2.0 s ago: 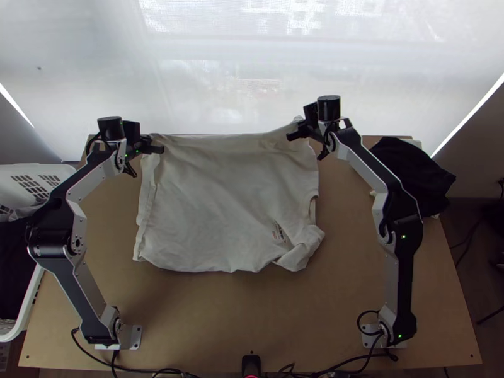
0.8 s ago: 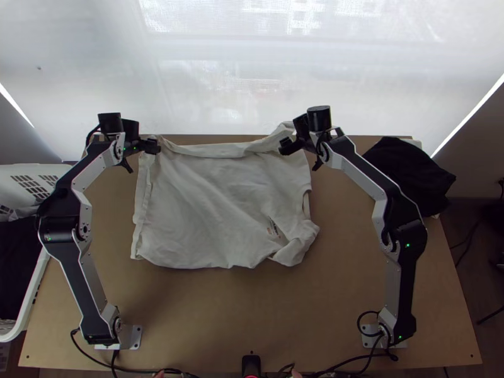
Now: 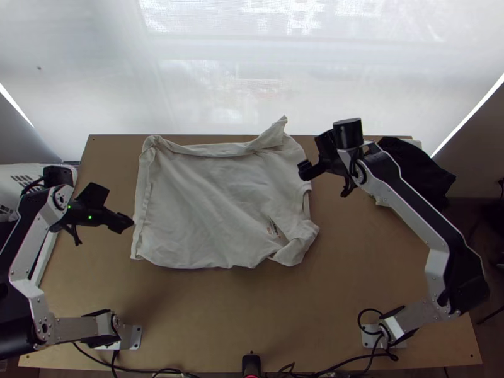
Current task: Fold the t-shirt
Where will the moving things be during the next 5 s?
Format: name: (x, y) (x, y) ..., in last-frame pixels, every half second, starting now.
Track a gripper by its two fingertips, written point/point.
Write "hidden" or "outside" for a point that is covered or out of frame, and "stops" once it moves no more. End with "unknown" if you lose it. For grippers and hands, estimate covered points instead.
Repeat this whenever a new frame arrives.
white printed t-shirt: (224, 202) (224, 202) (224, 202) (224, 199) (225, 189) (225, 179) stops
robot's left gripper: (115, 213)/(135, 222) (125, 245)/(141, 253) (141, 249)/(141, 249) (138, 228)/(138, 228) (132, 198)/(132, 198) (133, 169)/(133, 169) (140, 170)/(153, 168) (137, 178)/(152, 176) (145, 183)/(149, 183) (148, 181)/(148, 181) (145, 179)/(145, 179)
robot's right gripper: (298, 162)/(323, 149) (305, 200)/(329, 183) (300, 256)/(317, 232) (285, 273)/(297, 248) (285, 234)/(286, 233) (291, 185)/(292, 185) (286, 184)/(293, 177) (280, 189)/(299, 174) (279, 187)/(298, 171) (245, 201)/(261, 180) (232, 222)/(244, 201)

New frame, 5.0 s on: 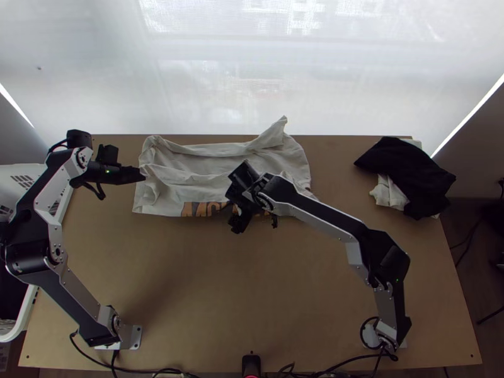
white printed t-shirt: (225, 176) (225, 176) (226, 176) (226, 176) (223, 158) (220, 139) (217, 120) (230, 147) (243, 175) (232, 184) (232, 191)
robot's left gripper: (145, 179)/(145, 179) (143, 179)/(143, 179) (141, 179)/(141, 179) (136, 176)/(136, 176) (124, 158)/(124, 158) (97, 125)/(97, 125) (27, 76)/(27, 76) outside outside (49, 121)/(49, 121) (118, 130)/(118, 130)
robot's right gripper: (232, 222)/(244, 201) (238, 228)/(247, 212) (248, 205)/(248, 204) (263, 185)/(263, 185) (297, 143)/(297, 143) (347, 97)/(347, 97) (423, 50)/(424, 50) outside outside (410, 78)/(410, 78) (348, 95)/(348, 95)

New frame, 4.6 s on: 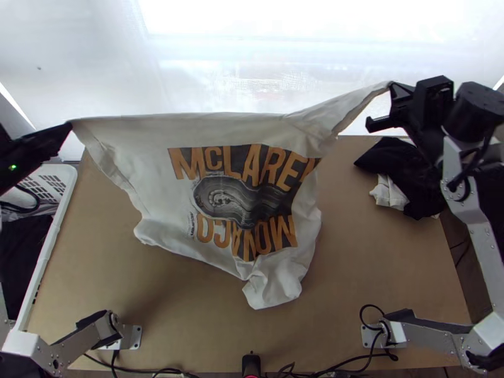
white printed t-shirt: (230, 186) (232, 192) (233, 196) (234, 200) stops
robot's left gripper: (69, 126)/(69, 126) (124, 127)/(124, 127) (134, 119)/(134, 119) (142, 126)/(147, 124) (132, 146)/(150, 143) (123, 208)/(141, 209) (131, 232)/(148, 233) (141, 234)/(145, 234) (140, 222)/(140, 222) (140, 215)/(140, 215) (141, 213)/(141, 213)
robot's right gripper: (392, 81)/(393, 81) (342, 94)/(343, 94) (326, 95)/(326, 95) (315, 109)/(323, 106) (310, 116)/(335, 108) (307, 130)/(335, 119) (300, 175)/(326, 157) (293, 214)/(315, 192) (288, 247)/(305, 221) (293, 297)/(300, 267) (297, 302)/(304, 274)

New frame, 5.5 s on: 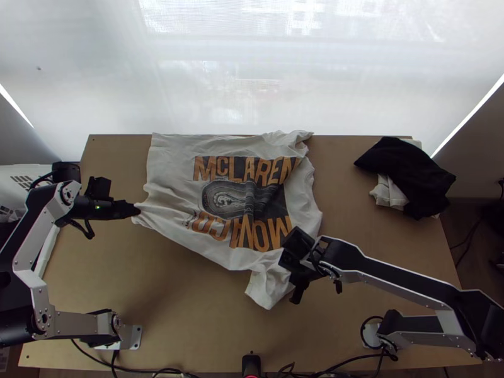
white printed t-shirt: (235, 202) (232, 200) (235, 209) (234, 226) (232, 229) (234, 223) (235, 221) (235, 221) (235, 221) (235, 220) (237, 228)
robot's left gripper: (139, 213)/(139, 213) (132, 223)/(132, 223) (125, 246)/(125, 246) (119, 279)/(119, 279) (117, 288)/(117, 288) (126, 262)/(126, 262) (133, 250)/(133, 250) (132, 250)/(133, 250) (133, 252)/(133, 252) (133, 252)/(133, 252) (130, 255)/(131, 256)
robot's right gripper: (290, 278)/(290, 276) (306, 258)/(306, 257) (333, 289)/(333, 288) (340, 314)/(341, 313) (327, 306)/(327, 305) (317, 278)/(317, 277) (300, 268)/(313, 245) (313, 313)/(313, 280) (306, 305)/(305, 278) (296, 279)/(296, 278) (314, 318)/(314, 316)

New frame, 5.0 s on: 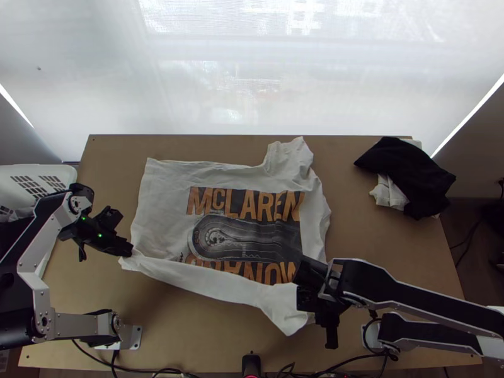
white printed t-shirt: (237, 228) (236, 241) (235, 246) (235, 246) (235, 246) (235, 246) (235, 246) (235, 246) (235, 244) (232, 236) (228, 227)
robot's left gripper: (130, 255)/(131, 256) (121, 293)/(137, 299) (111, 233)/(129, 239) (136, 173)/(155, 175) (145, 162)/(163, 162) (153, 164)/(166, 164) (161, 164)/(161, 164) (160, 162)/(160, 162) (159, 161)/(159, 161) (148, 150)/(148, 150) (138, 142)/(138, 142)
robot's right gripper: (314, 318)/(314, 316) (328, 353)/(328, 323) (309, 300)/(319, 273) (302, 240)/(320, 221) (298, 182)/(321, 170) (301, 149)/(325, 141) (299, 153)/(321, 145) (301, 156)/(316, 150) (306, 143)/(306, 143) (303, 127)/(303, 127) (305, 120)/(306, 120)

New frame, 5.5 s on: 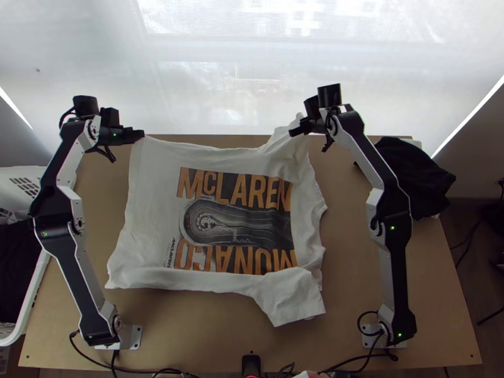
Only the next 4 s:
white printed t-shirt: (224, 219) (223, 220) (222, 223) (222, 230) (222, 236) (222, 240) stops
robot's left gripper: (139, 135)/(139, 135) (137, 140)/(137, 140) (130, 159)/(130, 159) (127, 170)/(127, 170) (126, 185)/(126, 185) (126, 198)/(126, 198) (125, 200)/(125, 200) (128, 202)/(128, 202) (132, 211)/(144, 211)
robot's right gripper: (302, 121)/(302, 121) (297, 125)/(297, 125) (302, 134)/(302, 134) (311, 157)/(311, 157) (317, 175)/(317, 175) (317, 199)/(317, 199) (314, 220)/(314, 220) (313, 233)/(313, 233) (303, 248)/(320, 232)

